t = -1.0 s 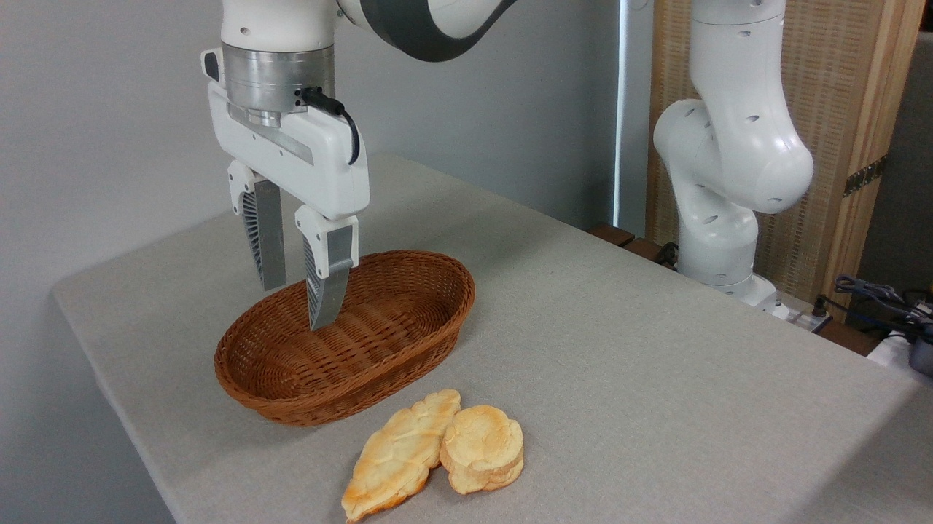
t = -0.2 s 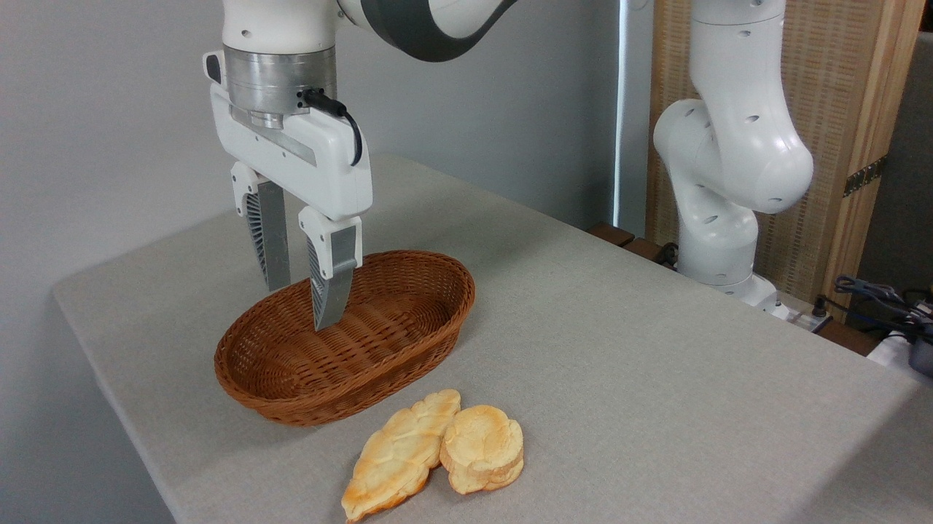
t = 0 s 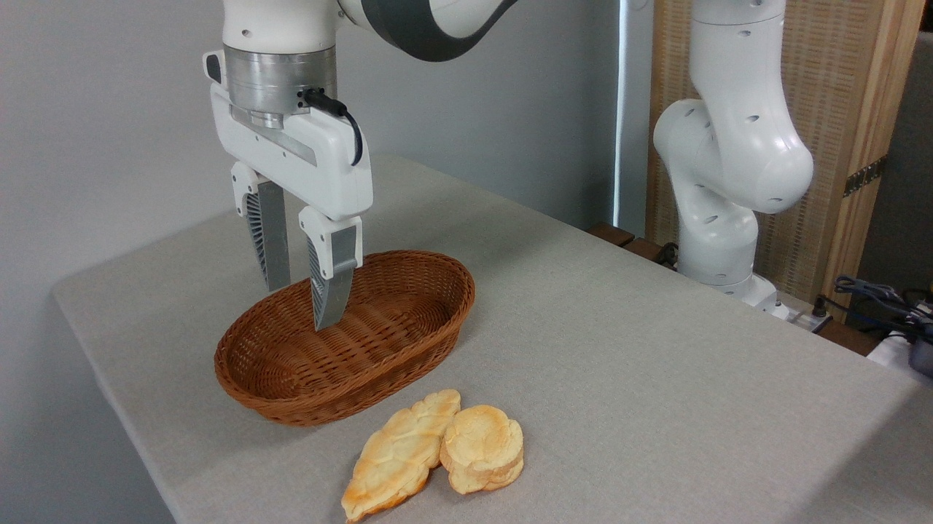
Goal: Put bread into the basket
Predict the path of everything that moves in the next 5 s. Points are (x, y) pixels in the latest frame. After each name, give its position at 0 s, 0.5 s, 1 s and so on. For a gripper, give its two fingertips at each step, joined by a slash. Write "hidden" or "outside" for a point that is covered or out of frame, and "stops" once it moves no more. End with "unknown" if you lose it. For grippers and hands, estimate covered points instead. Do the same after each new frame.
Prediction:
round bread bun: (483, 448) (483, 448) (483, 448) (483, 448) (483, 448) (483, 448) (484, 449) (486, 450) (488, 453) (489, 455) (459, 429)
long braided bread: (399, 456) (399, 456) (399, 456) (399, 456) (399, 456) (399, 456) (400, 456) (403, 456) (408, 456) (413, 456) (419, 454)
robot gripper: (277, 288)/(324, 329) (285, 288)/(332, 329) (299, 293)/(348, 332) (360, 361)/(413, 405) (414, 413)/(477, 460) (429, 420)/(491, 465) (441, 427)/(501, 473) (446, 434)/(503, 481) (455, 438)/(499, 477) (463, 442)/(494, 472) (436, 418)/(462, 446)

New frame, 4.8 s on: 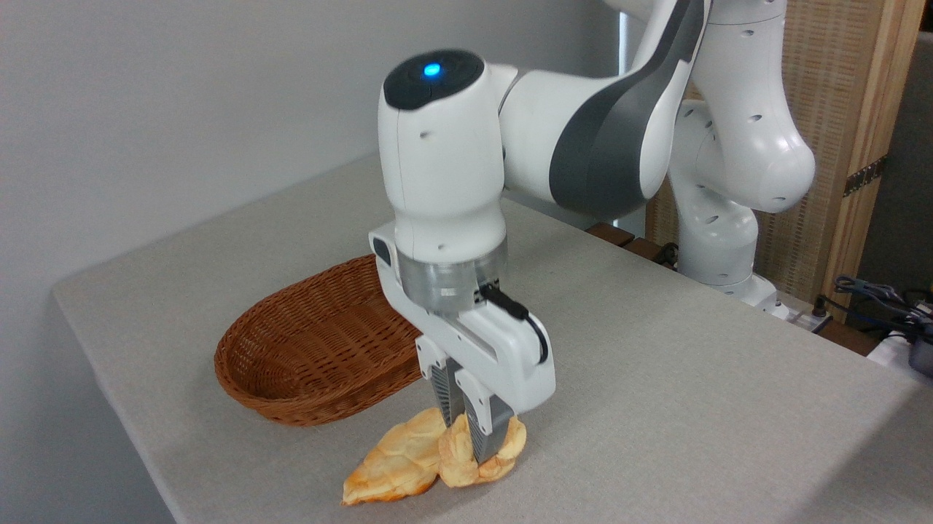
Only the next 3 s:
round bread bun: (481, 447) (427, 402) (362, 340) (329, 308) (319, 312) (317, 322) (321, 327)
robot gripper: (456, 435)/(484, 464) (407, 393)/(429, 418) (344, 331)/(361, 355) (315, 298)/(329, 323) (310, 291)/(332, 325) (298, 288)/(330, 332) (284, 285)/(322, 333)

